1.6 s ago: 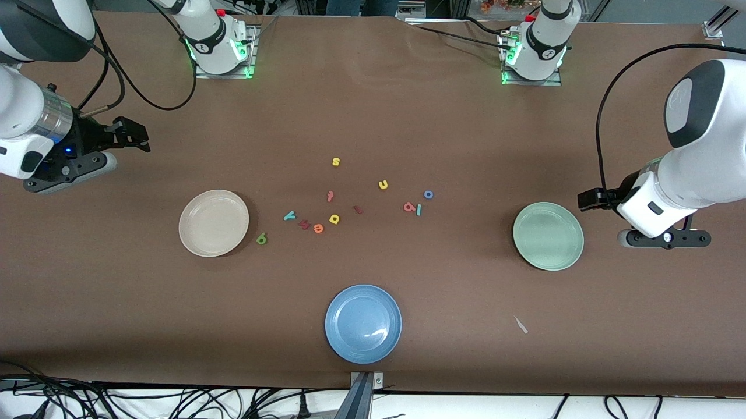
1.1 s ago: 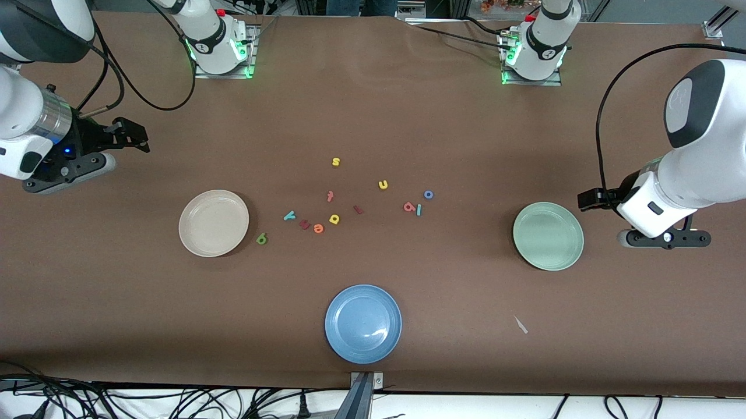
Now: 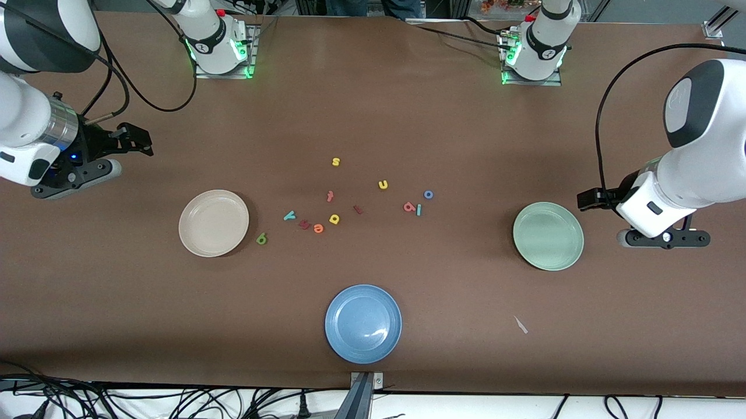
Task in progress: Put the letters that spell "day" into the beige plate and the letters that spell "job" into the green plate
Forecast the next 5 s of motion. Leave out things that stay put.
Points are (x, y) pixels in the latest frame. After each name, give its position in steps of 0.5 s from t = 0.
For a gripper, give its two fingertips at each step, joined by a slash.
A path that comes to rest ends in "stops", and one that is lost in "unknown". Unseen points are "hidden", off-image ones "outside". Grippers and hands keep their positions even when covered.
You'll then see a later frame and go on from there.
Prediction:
robot's right gripper: (109, 169)/(150, 153) (109, 169)/(150, 154) (108, 172)/(149, 157) (105, 178)/(147, 163) (103, 180)/(146, 166) (104, 180)/(146, 166) (104, 181)/(147, 167) (104, 181)/(147, 167) (104, 181)/(146, 168) (107, 180)/(149, 170) (171, 181)/(210, 175)

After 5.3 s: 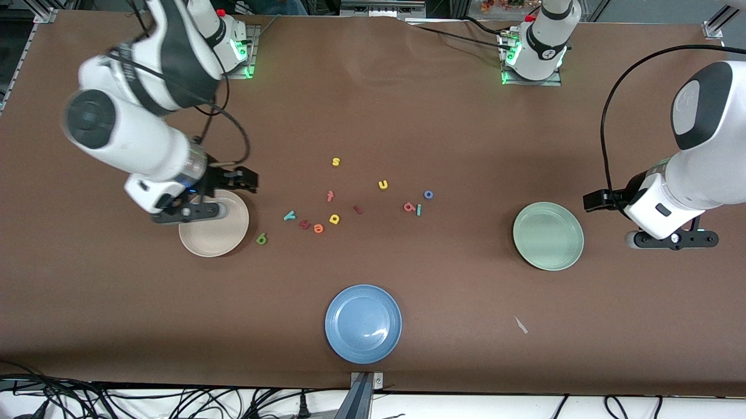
robot's left gripper: (588, 207)/(633, 206) (543, 190)/(585, 193) (471, 203)/(505, 200) (427, 190)/(455, 187) (424, 188)/(449, 184) (420, 194)/(443, 188) (419, 193)/(439, 189) (421, 194)/(441, 191) (419, 197)/(437, 193) (425, 195)/(436, 193) (427, 194)/(435, 193)
robot's right gripper: (217, 194)/(254, 190) (289, 211)/(324, 210) (310, 215)/(343, 215) (321, 222)/(353, 221) (321, 227)/(350, 226) (323, 220)/(350, 221) (323, 217)/(350, 219) (325, 216)/(351, 217) (326, 216)/(350, 218) (330, 217)/(346, 218) (334, 218)/(342, 218)

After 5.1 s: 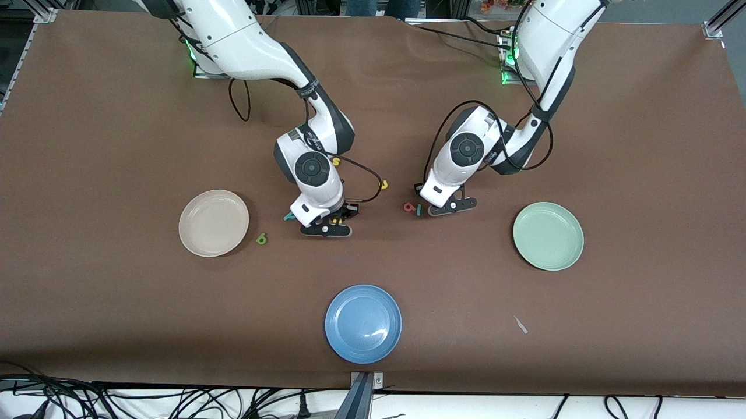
yellow letter d: (335, 219) (323, 220) (267, 222) (220, 227) (220, 229) hidden hidden (220, 230) stops
robot's left gripper: (427, 195)/(435, 193) (468, 197)/(476, 195) (540, 203)/(549, 203) (533, 215)/(546, 215) (511, 216)/(543, 213) (443, 202)/(468, 199) (421, 209)/(441, 206) (413, 206)/(431, 204) (414, 212)/(431, 210) (416, 212)/(428, 210) (414, 210)/(423, 208)
robot's right gripper: (334, 218)/(342, 218) (319, 218)/(328, 218) (265, 220)/(274, 218) (217, 224)/(226, 221) (208, 225)/(220, 220) (212, 225)/(232, 217) (256, 214)/(277, 208) (278, 212)/(299, 207) (278, 218)/(297, 213) stops

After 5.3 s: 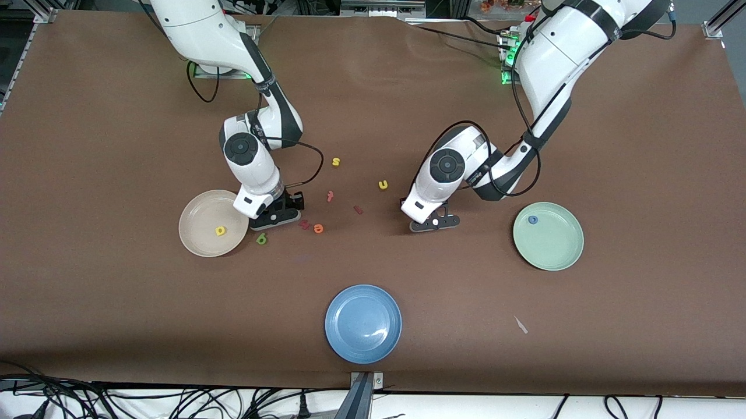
robot's left gripper: (417, 209)/(419, 209) (426, 212)/(428, 212) (501, 209)/(503, 209) (571, 213)/(573, 213) (560, 222)/(563, 222) (541, 230)/(568, 229) (472, 215)/(503, 208) (419, 205)/(447, 195) (403, 211)/(428, 197) (404, 211)/(424, 199) (402, 208)/(418, 199)
robot's right gripper: (277, 220)/(296, 215) (279, 220)/(298, 215) (283, 219)/(295, 216) (282, 219)/(293, 216) (240, 227)/(252, 221) (214, 232)/(230, 225) (225, 232)/(250, 220) (238, 239)/(262, 227) (248, 243)/(272, 230) (251, 246)/(273, 232) (253, 248)/(274, 232)

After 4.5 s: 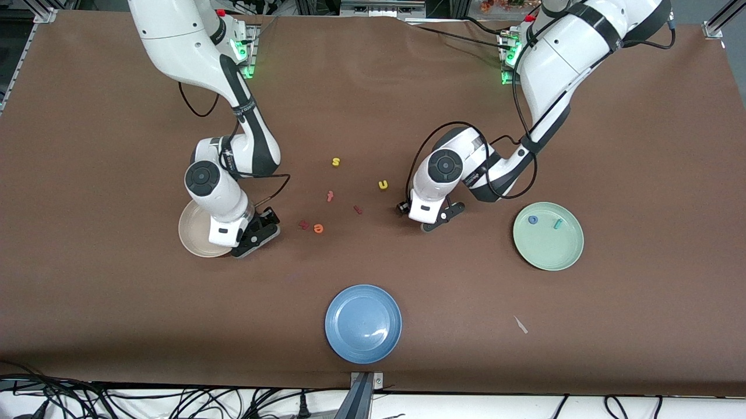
robot's left gripper: (404, 211)/(424, 199) (402, 208)/(418, 199) (405, 207)/(413, 203) (413, 216)/(420, 213) (477, 214)/(485, 211) (540, 220)/(549, 218) (538, 235)/(546, 234) (544, 246)/(571, 242) (579, 232)/(619, 227) (592, 217)/(634, 213) (594, 218)/(637, 214)
robot's right gripper: (250, 246)/(272, 232) (254, 248)/(275, 232) (251, 250)/(272, 233) (253, 249)/(268, 237) (253, 248)/(264, 240) (254, 248)/(263, 240) (246, 246)/(256, 237) (213, 235)/(222, 226) (202, 233)/(211, 223) (199, 235)/(214, 220) (199, 231)/(217, 217)

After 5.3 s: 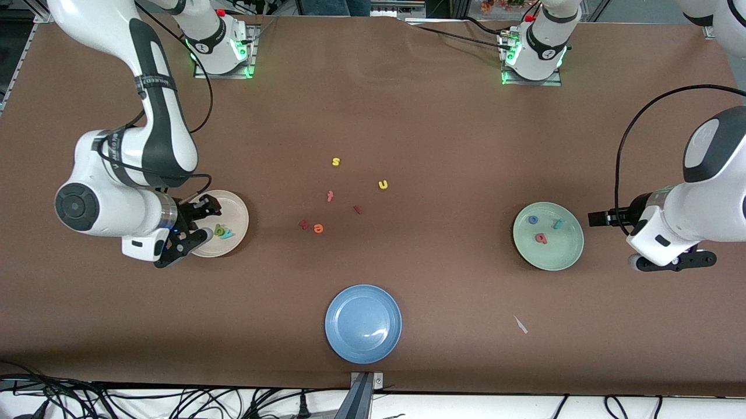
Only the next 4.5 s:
robot's left gripper: (594, 219)/(637, 214) (586, 217)/(630, 212) (587, 217)/(629, 206) (587, 213)/(629, 200) (580, 201)/(619, 187) stops
robot's right gripper: (197, 225)/(218, 212) (177, 210)/(205, 199) (150, 176)/(183, 167) (126, 157)/(167, 147) (118, 157)/(161, 148) stops

